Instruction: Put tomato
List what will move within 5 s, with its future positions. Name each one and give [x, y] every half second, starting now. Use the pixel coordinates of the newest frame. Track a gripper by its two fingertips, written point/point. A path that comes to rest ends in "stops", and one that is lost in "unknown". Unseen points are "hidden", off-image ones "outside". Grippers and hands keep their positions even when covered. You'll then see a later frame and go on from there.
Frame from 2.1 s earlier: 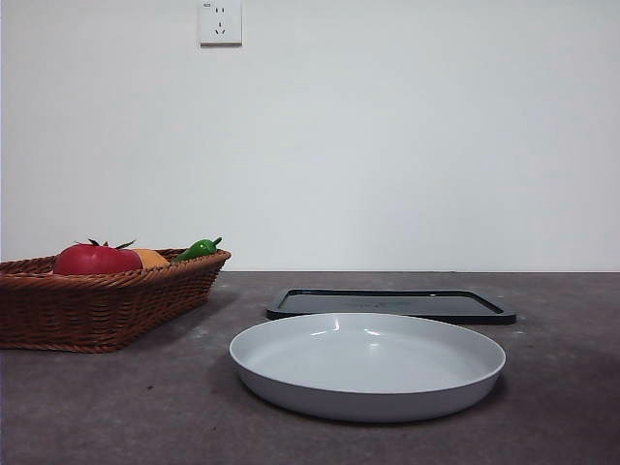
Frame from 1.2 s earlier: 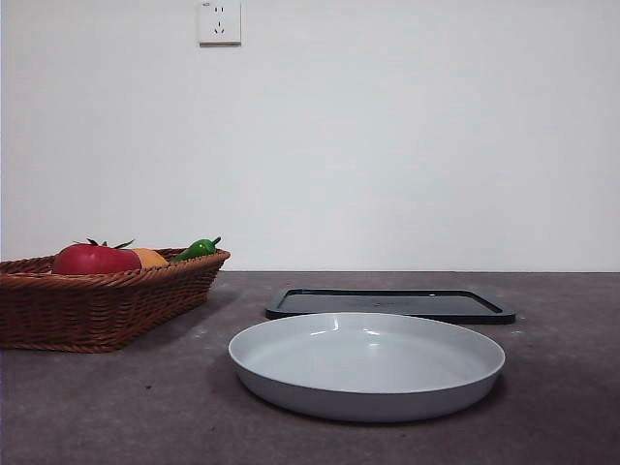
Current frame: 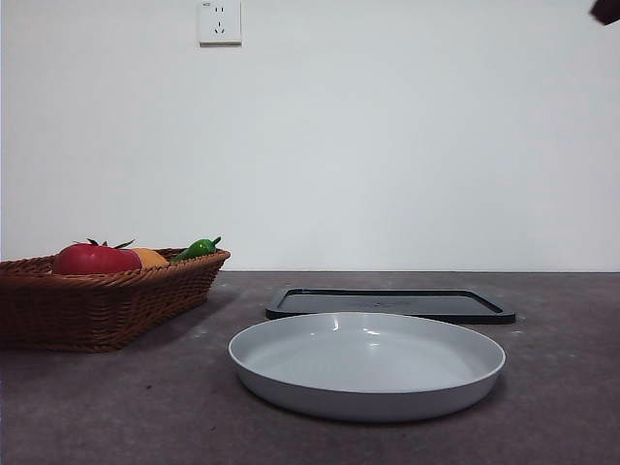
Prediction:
red tomato: [97, 281] [97, 281] [97, 281] [97, 281] [97, 281] [97, 281] [97, 281] [95, 281] [95, 270] [123, 211] [219, 137]
left gripper: outside outside outside [47, 47]/[0, 78] [107, 137]/[31, 160] [132, 206]/[63, 215] [140, 252]/[72, 256] [142, 275]/[76, 277] [138, 267]/[81, 266] [163, 208]/[103, 207] [258, 125]/[194, 142]
right gripper: [590, 11]/[599, 21] [541, 2]/[551, 15] [513, 0]/[570, 50] [504, 0]/[572, 53] stops

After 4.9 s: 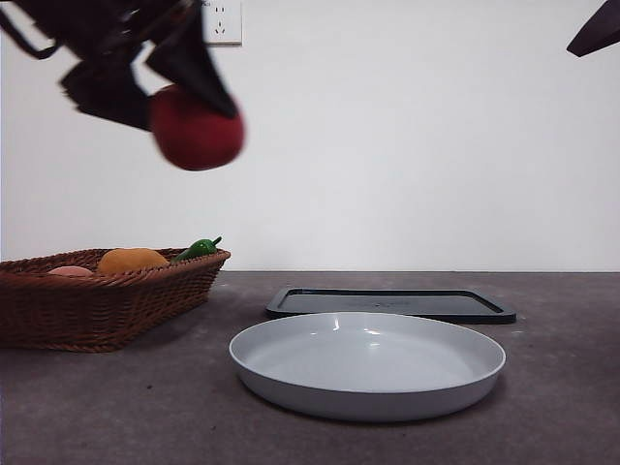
red tomato: [197, 127] [303, 176] [338, 289] [352, 315] [361, 321] [361, 322] [364, 320] [364, 320] [364, 320] [365, 320] [363, 306]
left gripper: [235, 116]/[172, 133] [345, 163]/[278, 179] [381, 283]/[313, 281] [398, 312]/[326, 305] [406, 295]/[330, 296] [340, 183]/[266, 209] [182, 55]/[109, 113] [145, 0]/[69, 86] stops
right gripper: [504, 0]/[572, 53] [504, 0]/[572, 53] [504, 0]/[572, 53] [504, 0]/[572, 53] [504, 0]/[572, 53] [504, 0]/[573, 53] [503, 0]/[571, 53] [475, 20]/[538, 78] [396, 120]/[459, 174] [329, 251]/[406, 272] [312, 302]/[397, 303]

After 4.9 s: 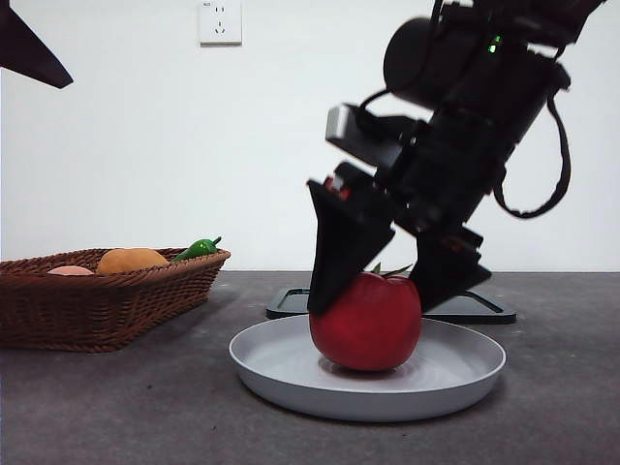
red tomato: [365, 320] [353, 254] [361, 228] [378, 260] [383, 278] stops
left gripper: [145, 0]/[69, 86] [145, 0]/[69, 86] [145, 0]/[69, 85] [145, 0]/[69, 85] [145, 0]/[68, 86] [145, 0]/[68, 86] [145, 0]/[68, 86] [145, 0]/[68, 86] [101, 0]/[78, 57] [98, 0]/[88, 38] outside
right gripper: [313, 313]/[400, 315] [307, 258]/[383, 258] [324, 235]/[385, 232] [346, 267]/[400, 262] [356, 256]/[419, 253] [383, 137]/[454, 148] [489, 15]/[555, 21] outside outside outside outside

